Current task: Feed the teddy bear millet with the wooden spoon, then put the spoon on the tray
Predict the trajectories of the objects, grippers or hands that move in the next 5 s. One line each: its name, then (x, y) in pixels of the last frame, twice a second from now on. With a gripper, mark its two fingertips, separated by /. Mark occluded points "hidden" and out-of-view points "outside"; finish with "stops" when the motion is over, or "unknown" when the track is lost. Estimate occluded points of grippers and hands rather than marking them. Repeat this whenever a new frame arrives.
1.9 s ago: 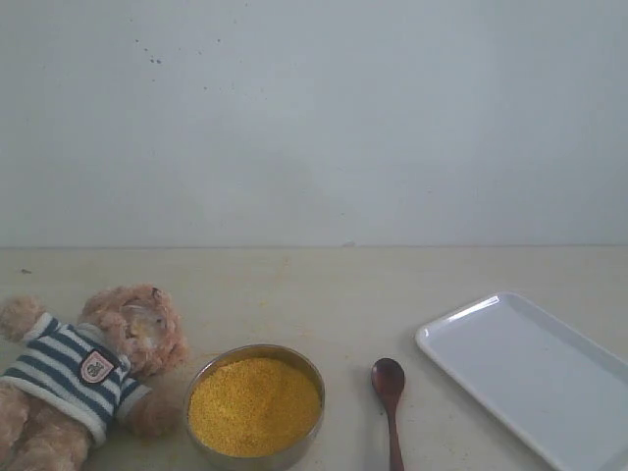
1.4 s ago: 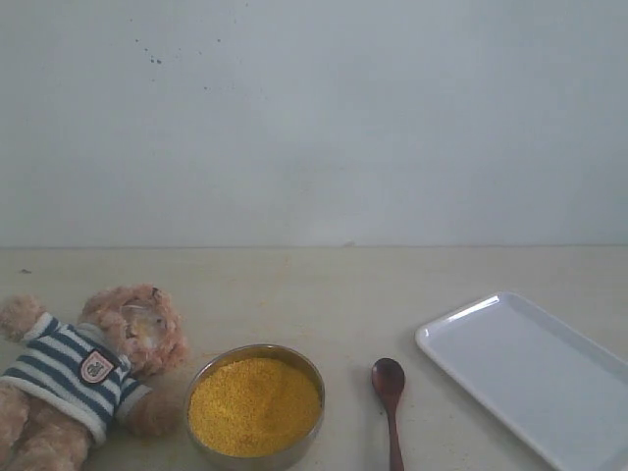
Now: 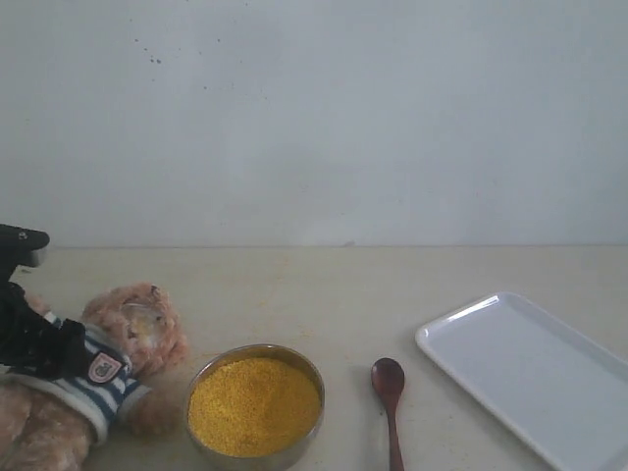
teddy bear in striped sweater: (80, 384) (83, 380) (78, 368) (75, 359) (75, 358) (75, 357) (75, 357) (72, 343) (93, 348) (102, 296) (110, 256)
robot's left gripper: (1, 354)/(78, 372) (47, 384)/(72, 385) (44, 336)/(70, 333) (36, 356)/(63, 354) (37, 351)/(64, 349) (37, 347)/(64, 345) (37, 347)/(64, 345) (37, 341)/(63, 339) (73, 333)/(96, 331) (102, 264)/(123, 259) (96, 241)/(117, 238)

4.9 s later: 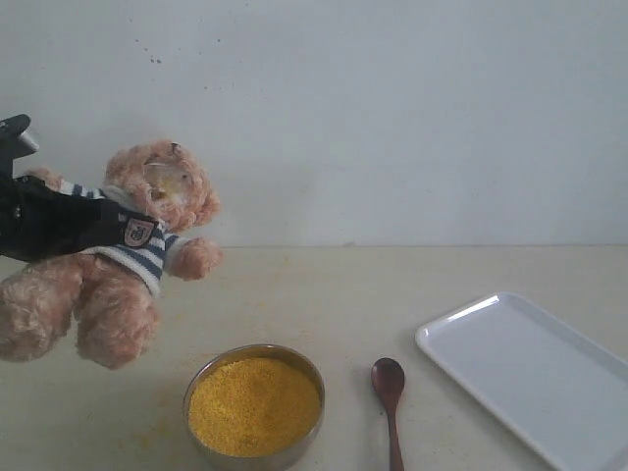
teddy bear in striped sweater: (110, 254) (111, 262) (112, 271) (113, 275) (114, 276) (112, 275) (112, 275) (117, 282) (122, 290) stops
robot's left gripper: (96, 241)/(117, 237) (100, 246)/(121, 243) (103, 253)/(123, 252) (106, 256)/(127, 255) (106, 256)/(127, 255) (107, 257)/(127, 255) (106, 256)/(126, 255) (116, 264)/(136, 263) (124, 273)/(142, 271) stops
robot's right gripper: outside outside outside outside outside outside outside outside outside (453, 346)/(454, 345) (403, 419)/(442, 396)

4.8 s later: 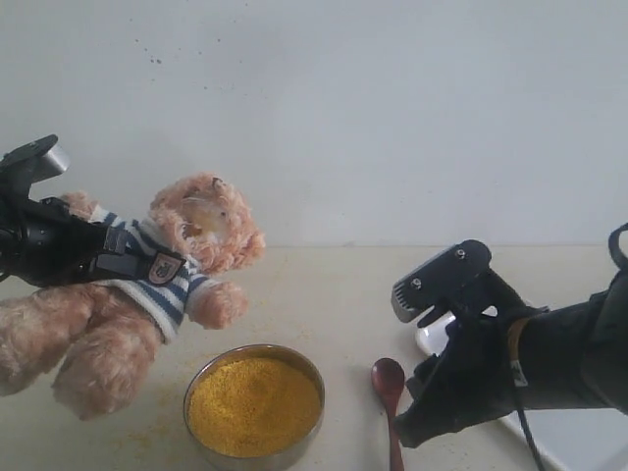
teddy bear in striped sweater: (124, 291) (121, 290) (121, 289) (121, 289) (122, 290) (112, 283) (94, 292) (96, 286) (91, 282) stops
dark wooden spoon: (391, 418) (391, 418) (391, 418) (385, 420) (383, 421) (423, 379) (479, 313) (351, 336) (309, 381) (306, 400) (296, 406)
robot's left gripper: (124, 274)/(142, 272) (123, 273)/(142, 271) (121, 271)/(140, 270) (121, 271)/(140, 270) (122, 272)/(141, 270) (104, 255)/(123, 249) (79, 286)/(99, 277) (83, 282)/(103, 273) (73, 275)/(93, 268) stops
robot's right gripper: (413, 393)/(447, 367) (391, 442)/(429, 421) (375, 461)/(413, 441) (393, 464)/(410, 456) (399, 463)/(412, 458) (413, 411)/(426, 405) (515, 319)/(528, 308) (370, 326)/(379, 311) (336, 393)/(338, 375) (336, 414)/(339, 396) (317, 428)/(324, 410)

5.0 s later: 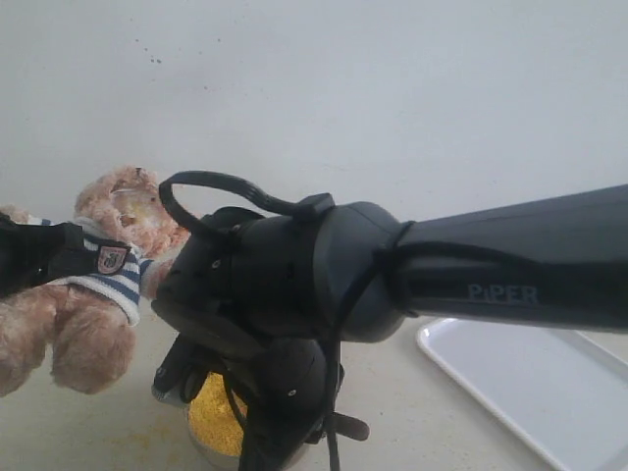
teddy bear in striped sweater: (91, 281) (91, 285) (97, 313) (96, 360) (71, 428) (70, 390) (64, 408) (78, 418) (80, 422) stops
dark wooden spoon: (296, 406) (304, 407) (316, 399) (327, 391) (329, 378) (337, 330) (322, 324) (231, 296) (192, 350) (199, 344) (206, 337)
robot's left gripper: (71, 273)/(92, 266) (70, 273)/(91, 266) (90, 324)/(109, 317) (73, 327)/(94, 322) (30, 442)/(55, 437) (33, 391)/(58, 385) (26, 404)/(52, 397) (44, 421)/(69, 412) (49, 426)/(73, 416) (51, 423)/(75, 412) (54, 424)/(78, 414)
robot's right gripper: (317, 428)/(324, 410) (322, 425)/(331, 410) (329, 398)/(337, 383) (350, 399)/(358, 383) (349, 402)/(356, 386) (349, 351)/(360, 340) (343, 343)/(354, 333) (251, 322)/(264, 311) (218, 372)/(230, 358) (233, 354)/(243, 340) (236, 338)/(242, 320)

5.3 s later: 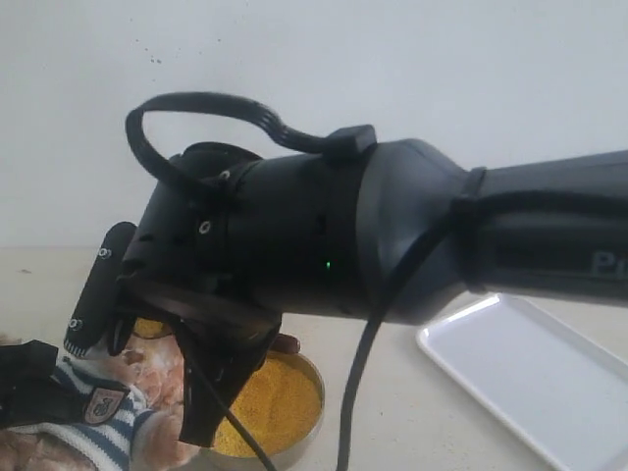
teddy bear in striped sweater: (82, 422) (82, 422) (82, 422) (82, 422) (82, 422) (82, 411) (71, 389) (75, 364) (85, 355) stops
dark wooden spoon: (210, 333) (198, 318) (189, 306) (189, 295) (195, 284) hidden (361, 364) (348, 328) (325, 326) (301, 367) (291, 402)
robot's left gripper: (55, 424)/(79, 413) (57, 421)/(81, 410) (58, 422)/(81, 411) (58, 422)/(81, 411) (58, 422)/(81, 411) (57, 417)/(81, 406) (35, 392)/(60, 382) (24, 353)/(49, 341) (75, 353)/(96, 344) stops
robot's right gripper: (238, 344)/(243, 326) (241, 354)/(243, 335) (231, 325)/(235, 307) (232, 302)/(235, 284) (226, 301)/(230, 283) (251, 284)/(253, 266) (402, 328)/(409, 313) (383, 363)/(387, 346) (337, 340)/(338, 324) (322, 382)/(324, 365) (319, 407)/(320, 390)

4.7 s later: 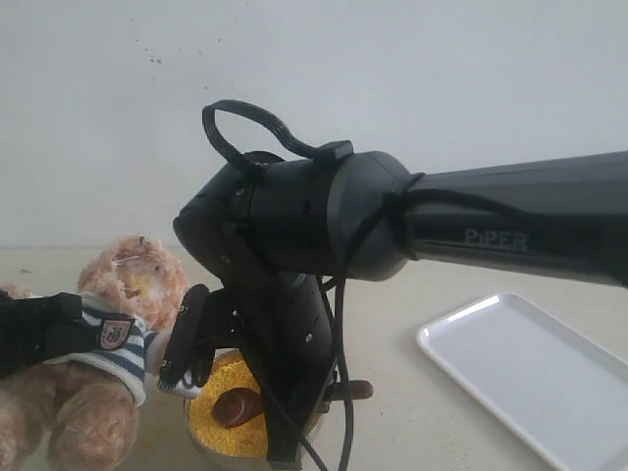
teddy bear in striped sweater: (88, 355) (88, 355) (88, 355) (88, 355) (90, 358) (96, 379) (100, 419) (101, 421) (101, 421) (103, 407) (106, 377)
dark wooden spoon: (290, 398) (292, 404) (297, 411) (294, 414) (294, 402) (274, 358) (235, 316) hidden hidden hidden hidden
robot's left gripper: (74, 352)/(95, 342) (74, 352)/(95, 342) (74, 352)/(95, 342) (74, 352)/(95, 342) (74, 352)/(95, 342) (75, 399)/(97, 388) (86, 428)/(107, 418) (87, 429)/(107, 418) (87, 429)/(107, 418) (88, 408)/(109, 398) (96, 344)/(114, 334)
robot's right gripper: (318, 406)/(320, 389) (320, 414)/(323, 397) (323, 423)/(329, 409) (318, 427)/(324, 414) (317, 427)/(324, 414) (313, 363)/(320, 350) (267, 303)/(272, 286) (259, 301)/(260, 283) (270, 317)/(272, 299) (313, 296)/(315, 277) (346, 360)/(347, 342)

